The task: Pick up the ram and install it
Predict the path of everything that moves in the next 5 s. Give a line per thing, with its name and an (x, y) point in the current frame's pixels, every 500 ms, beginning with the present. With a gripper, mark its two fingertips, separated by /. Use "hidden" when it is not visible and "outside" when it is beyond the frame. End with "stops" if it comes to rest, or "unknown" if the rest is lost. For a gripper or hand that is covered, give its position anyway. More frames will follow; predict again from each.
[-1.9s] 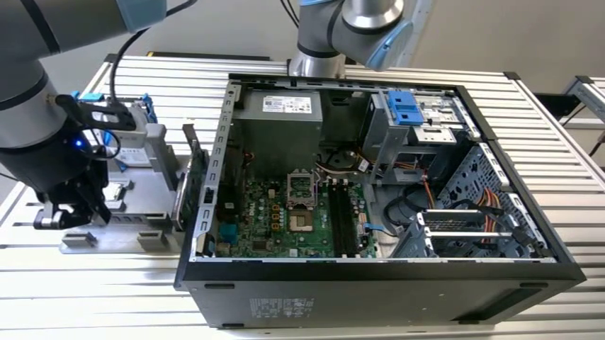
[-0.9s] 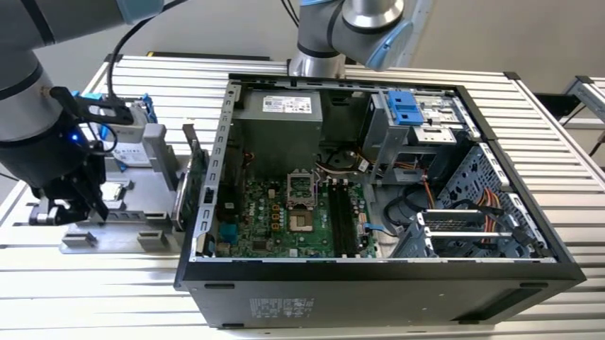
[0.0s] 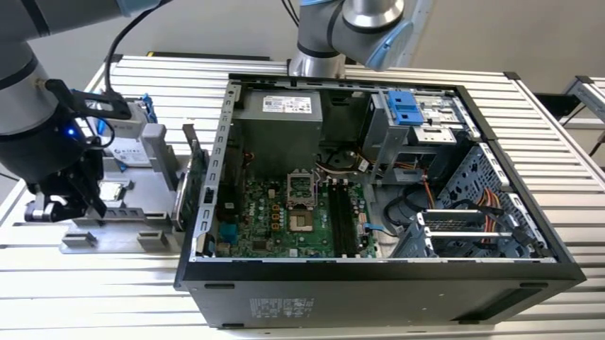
RAM stick: (94, 214) (92, 212) (91, 210) (91, 209) (89, 207) (87, 205) (86, 203) (85, 201) (83, 200) stops
gripper: (98, 213)/(98, 213) (97, 212)/(97, 212) (95, 210)/(95, 210) (94, 208)/(94, 208) (93, 207)/(93, 207) (91, 204)/(91, 204) (89, 202)/(89, 202) (88, 201)/(88, 201) (87, 199)/(87, 199) stops

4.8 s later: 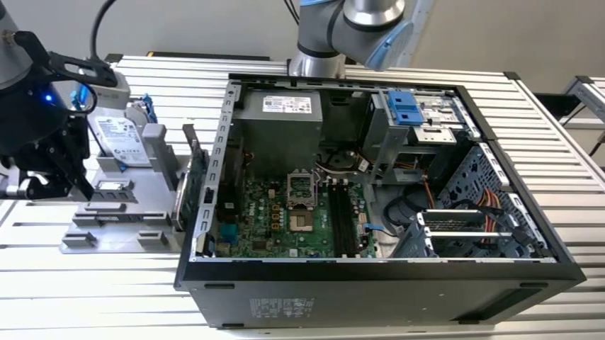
RAM stick: (81, 196) (80, 195) (79, 193) (77, 191) (75, 189) (74, 187) (73, 185) (71, 183) (70, 181) (68, 179) (66, 176)
gripper: (85, 196)/(85, 196) (83, 194)/(83, 194) (82, 193)/(82, 193) (81, 191)/(81, 191) (79, 188)/(79, 188) (77, 186)/(77, 186) (76, 184)/(76, 184) (75, 183)/(75, 183) (73, 181)/(73, 181) (71, 179)/(71, 179) (69, 176)/(69, 176)

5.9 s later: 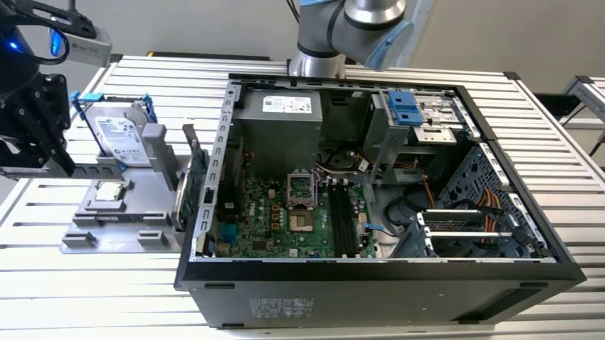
RAM stick: (62, 172) (60, 168) (58, 163) (55, 160) (53, 157) (53, 156) (54, 156) (57, 155) (61, 155) (63, 155) (66, 155)
gripper: (66, 171)/(66, 171) (63, 168)/(63, 168) (59, 163)/(59, 163) (56, 158)/(56, 158) (54, 156)/(54, 156) (54, 156)/(54, 156) (55, 155)/(55, 155) (58, 155)/(58, 155) (64, 155)/(64, 155) (68, 155)/(68, 155) (70, 155)/(70, 155)

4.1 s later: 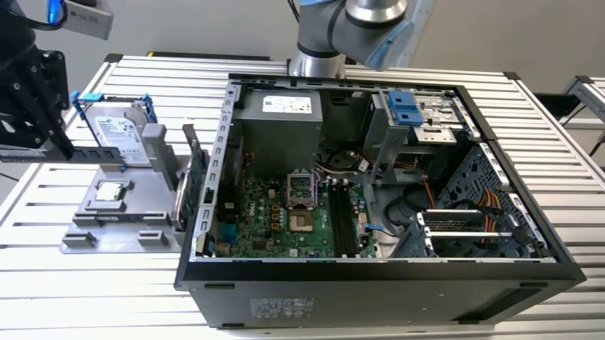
RAM stick: (61, 155) (64, 155) (66, 155) (69, 155) (73, 155) (77, 155) (81, 155) (85, 155) (89, 155) (93, 155) (98, 155)
gripper: (64, 155)/(64, 155) (68, 155)/(68, 155) (71, 155)/(71, 155) (73, 155)/(73, 155) (77, 155)/(77, 155) (82, 155)/(82, 155) (86, 155)/(86, 155) (90, 155)/(90, 155) (94, 155)/(94, 155) (100, 155)/(100, 155) (105, 155)/(105, 155)

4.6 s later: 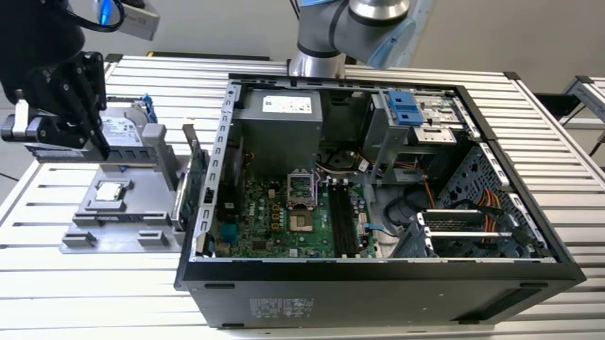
RAM stick: (94, 155) (99, 155) (104, 155) (109, 155) (115, 155) (120, 155) (125, 155) (131, 155) (136, 155) (141, 155) (147, 155)
gripper: (101, 155)/(101, 155) (106, 155)/(106, 155) (112, 155)/(112, 155) (117, 155)/(117, 155) (122, 155)/(122, 155) (128, 155)/(128, 155) (133, 155)/(133, 155) (139, 155)/(139, 155) (145, 156)/(145, 156) (149, 156)/(149, 156) (155, 156)/(155, 156)

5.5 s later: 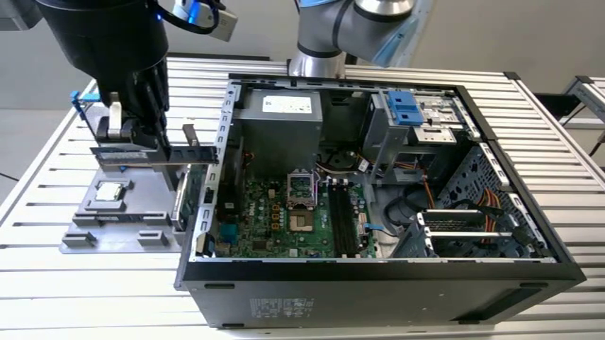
RAM stick: (155, 156) (162, 156) (169, 156) (176, 156) (184, 156) (191, 156) (199, 156) (206, 156) (213, 156) (221, 156) (228, 156)
gripper: (163, 156)/(163, 156) (170, 156)/(170, 156) (178, 156)/(178, 156) (185, 156)/(185, 156) (192, 156)/(192, 156) (199, 156)/(199, 156) (207, 156)/(207, 156) (214, 156)/(214, 156) (221, 157)/(221, 157) (227, 157)/(227, 157) (234, 157)/(234, 157)

